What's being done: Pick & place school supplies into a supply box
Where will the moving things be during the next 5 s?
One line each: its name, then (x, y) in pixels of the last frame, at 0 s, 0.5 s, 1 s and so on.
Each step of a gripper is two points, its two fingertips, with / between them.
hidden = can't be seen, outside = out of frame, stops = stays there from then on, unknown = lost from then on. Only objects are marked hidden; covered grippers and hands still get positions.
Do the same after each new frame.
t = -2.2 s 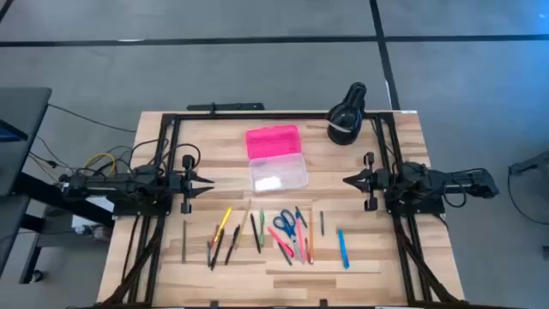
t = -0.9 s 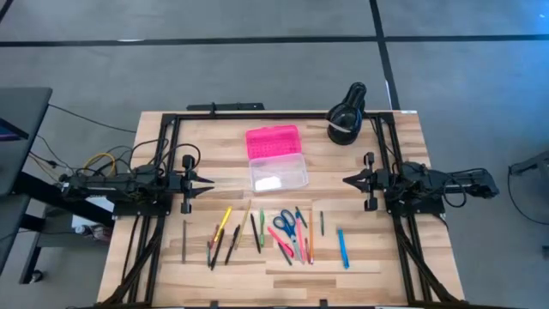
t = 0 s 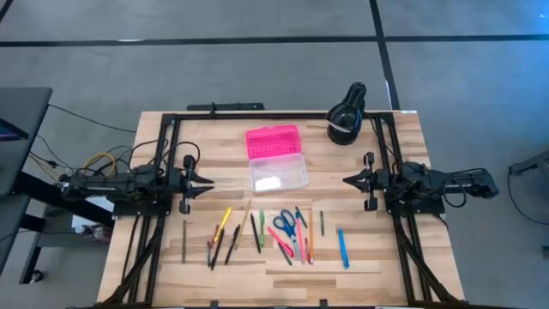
robot's left gripper: (215, 183)/(214, 186) (215, 176)/(214, 177) (213, 165)/(212, 166) (209, 164)/(208, 165) (185, 141)/(184, 143) (162, 143)/(160, 148) (189, 156)/(188, 161) (225, 181)/(223, 185) (231, 179)/(230, 182) stops
robot's right gripper: (343, 180)/(343, 180) (344, 179)/(344, 179) (374, 161)/(374, 161) (369, 154)/(369, 154) (389, 148)/(389, 148) (380, 146)/(380, 146) (349, 157)/(349, 157) (317, 179)/(317, 179) (313, 201)/(313, 201) (310, 202)/(310, 202) (333, 214)/(333, 214)

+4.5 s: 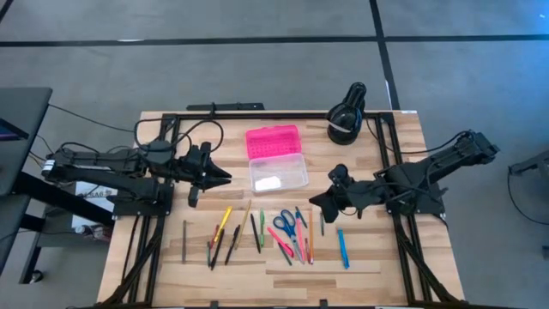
robot's right gripper: (310, 202)/(310, 202) (333, 214)/(333, 214) (332, 228)/(333, 228) (319, 226)/(327, 224) (319, 222)/(325, 220) (322, 224)/(327, 222) (320, 226)/(326, 224) (325, 226)/(326, 225) (325, 224)/(325, 224) (324, 221)/(324, 221) (303, 196)/(303, 196)

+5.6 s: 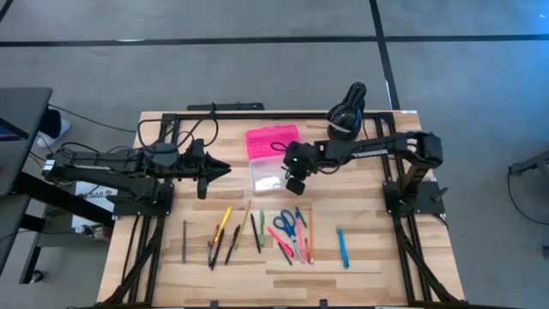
robot's left gripper: (231, 166)/(231, 169) (230, 167)/(231, 170) (221, 190)/(222, 192) (222, 210)/(224, 212) (221, 217)/(224, 219) (221, 216)/(226, 222) (221, 219)/(227, 224) (220, 219)/(226, 224) (222, 217)/(225, 221) (223, 216)/(225, 218) (226, 210)/(227, 212)
robot's right gripper: (290, 173)/(290, 172) (289, 168)/(291, 164) (289, 174)/(292, 169) (310, 180)/(314, 174) (313, 184)/(317, 178) stops

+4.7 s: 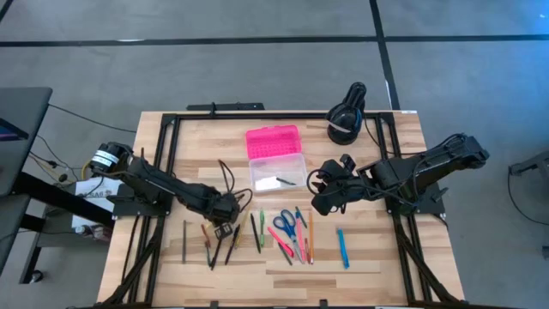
yellow marker: (226, 220) (226, 214) (236, 206) (263, 179) (269, 174) stops
robot's left gripper: (225, 214)/(226, 216) (227, 209)/(228, 211) (239, 208)/(240, 209) (265, 175)/(265, 176) (270, 174)/(271, 175) (271, 170)/(273, 176) (273, 175)/(274, 183) (275, 170)/(277, 178) stops
robot's right gripper: (312, 183)/(316, 178) (312, 183)/(316, 178) (313, 185)/(316, 179) (313, 190)/(317, 184) (314, 195)/(318, 189) (317, 196)/(321, 191) (337, 231)/(342, 228) (339, 251)/(345, 249) (343, 258)/(349, 256) (341, 247)/(346, 246) (342, 250)/(348, 248)

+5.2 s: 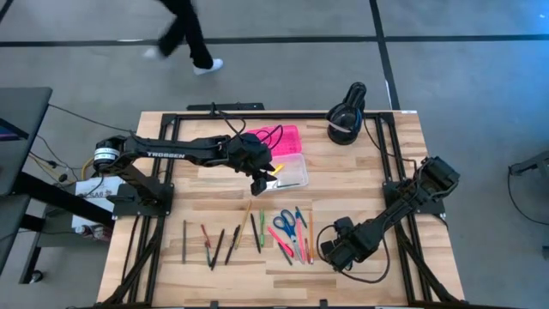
blue marker: (343, 248) (346, 250) (346, 249) (346, 249) (346, 247) (332, 225) (314, 198) (294, 172) (287, 174) (285, 176) (285, 181)
robot's left gripper: (275, 171)/(276, 179) (275, 172)/(276, 180) (274, 172)/(275, 180) (274, 173)/(275, 181) (273, 173)/(275, 181) (260, 185)/(261, 192) (250, 191)/(252, 199) (225, 182)/(229, 190) (215, 184)/(220, 192) (210, 184)/(215, 192) (201, 204)/(204, 213)
robot's right gripper: (342, 250)/(348, 248) (344, 250)/(346, 249) (343, 249)/(345, 248) (343, 249)/(346, 248) (342, 248)/(345, 246) (334, 235)/(336, 234) (308, 196)/(310, 194) (289, 169)/(290, 166) (283, 177)/(284, 174) (282, 173)/(283, 167) (283, 183)/(284, 176)

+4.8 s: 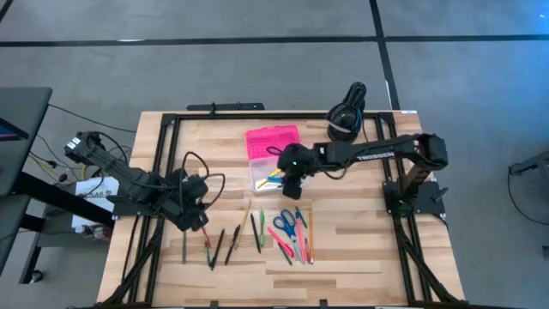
robot's left gripper: (204, 197)/(208, 205) (195, 210)/(199, 218) (178, 225)/(186, 229) (181, 234)/(189, 236) (183, 236)/(192, 239) (185, 240)/(193, 243) (188, 241)/(192, 243) (194, 237)/(197, 238) (195, 236)/(196, 237) (195, 236)/(196, 237) (200, 230)/(201, 230)
robot's right gripper: (280, 178)/(282, 171) (291, 189)/(293, 182) (302, 192)/(305, 185) stops

